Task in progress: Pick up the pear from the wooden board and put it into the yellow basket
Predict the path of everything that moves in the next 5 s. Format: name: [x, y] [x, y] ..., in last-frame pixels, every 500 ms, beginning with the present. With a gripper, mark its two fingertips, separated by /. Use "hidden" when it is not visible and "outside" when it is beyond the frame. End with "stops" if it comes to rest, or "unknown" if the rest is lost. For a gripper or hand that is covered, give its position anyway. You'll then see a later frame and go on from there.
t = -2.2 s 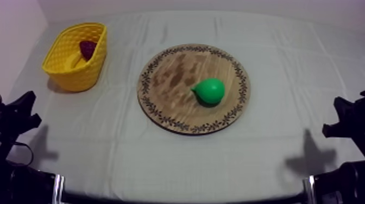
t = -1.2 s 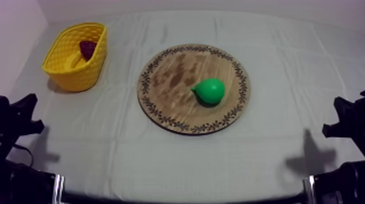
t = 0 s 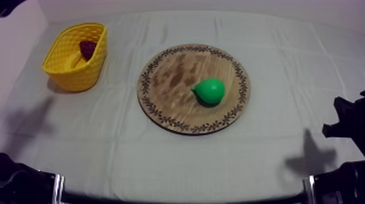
robot's left gripper: outside outside outside [157, 5]/[157, 5] [179, 47]/[179, 47] [173, 49]/[187, 74] [174, 49]/[188, 87] [182, 58]/[192, 96] [198, 62]/[206, 98] [204, 69]/[210, 103] [204, 74]/[209, 98]

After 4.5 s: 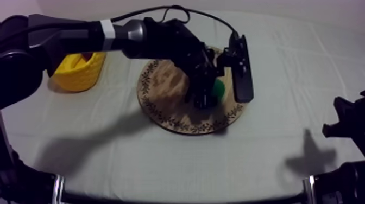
green pear: [209, 91] [209, 87] [184, 62] [145, 33] [80, 16] [66, 26] [72, 42] [77, 59] [79, 62] stops
robot's left gripper: [204, 69]/[210, 103] [204, 74]/[209, 98] [193, 57]/[200, 79] [135, 32]/[147, 51] [69, 13]/[87, 23] [61, 27]/[79, 30] [66, 41]/[84, 45] [59, 39]/[86, 42] [54, 31]/[81, 31] [48, 15]/[55, 14] [24, 17]/[24, 17]

